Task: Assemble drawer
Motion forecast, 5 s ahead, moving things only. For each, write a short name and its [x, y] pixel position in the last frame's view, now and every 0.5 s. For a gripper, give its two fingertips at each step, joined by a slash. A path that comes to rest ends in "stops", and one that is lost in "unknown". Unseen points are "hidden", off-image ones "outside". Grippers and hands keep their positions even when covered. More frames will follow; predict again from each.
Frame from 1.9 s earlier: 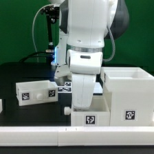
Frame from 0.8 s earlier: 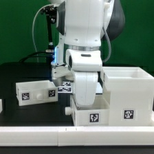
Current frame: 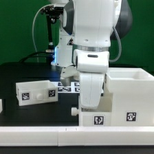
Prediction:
white drawer with knob: [97, 113] [97, 114] [96, 114] [96, 114] [97, 114] [101, 113] [108, 113] [120, 113] stops
gripper: [86, 110]/[86, 110] [85, 111]/[85, 110] [78, 100]/[77, 89] [48, 113]/[51, 101] [77, 118]/[78, 106] [75, 119]/[76, 108] [88, 118]/[85, 108] [101, 118]/[97, 108] [98, 118]/[94, 108] [71, 113]/[72, 103] [69, 113]/[70, 103]

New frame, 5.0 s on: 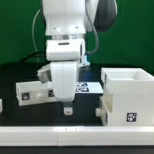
gripper: [69, 113]/[70, 103] [64, 100]/[59, 93] [60, 97]/[48, 91] [62, 92]/[40, 86] [60, 91]/[37, 85] [44, 90]/[23, 84] [46, 92]/[26, 85] [58, 99]/[40, 92] [51, 97]/[46, 95] [49, 96]/[48, 96] [48, 96]/[48, 96]

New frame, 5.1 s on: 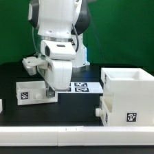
white drawer with knob: [37, 93] [37, 93] [37, 92] [40, 93] [47, 96] [54, 99] [52, 102] [47, 105] stops
gripper: [48, 96]/[48, 96] [48, 96]/[47, 96] [49, 96]/[48, 96] [54, 97]/[54, 97] [52, 99]/[53, 99] [43, 103]/[44, 103] [29, 107]/[31, 107] [28, 108]/[30, 108] [22, 92]/[47, 88] [28, 88]/[49, 82] [52, 91]/[57, 85]

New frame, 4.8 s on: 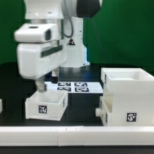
white drawer with knob: [47, 105] [47, 105] [46, 105] [45, 104] [43, 101] [54, 98] [67, 95] [80, 94] [88, 95] [91, 96] [96, 97]
gripper: [41, 91]/[52, 84] [49, 92]/[54, 85] [43, 104]/[49, 95] [41, 104]/[45, 98] [42, 100]/[42, 99] [56, 90]/[56, 89] [59, 91]/[59, 91] [74, 89]/[74, 89] [75, 92]/[75, 91] [78, 92]/[78, 92] [83, 94]/[83, 93]

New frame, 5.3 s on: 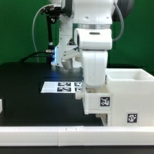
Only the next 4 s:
white drawer with knob: [103, 97] [103, 98] [104, 98] [104, 98] [104, 98] [104, 98] [109, 98] [116, 97] [121, 97]
gripper: [89, 94]/[89, 94] [91, 95]/[90, 93] [94, 88]/[91, 81] [88, 84]/[84, 75] [70, 91]/[69, 81] [66, 103]/[67, 92] [93, 102]/[93, 91] [96, 105]/[95, 94] [79, 105]/[82, 94]

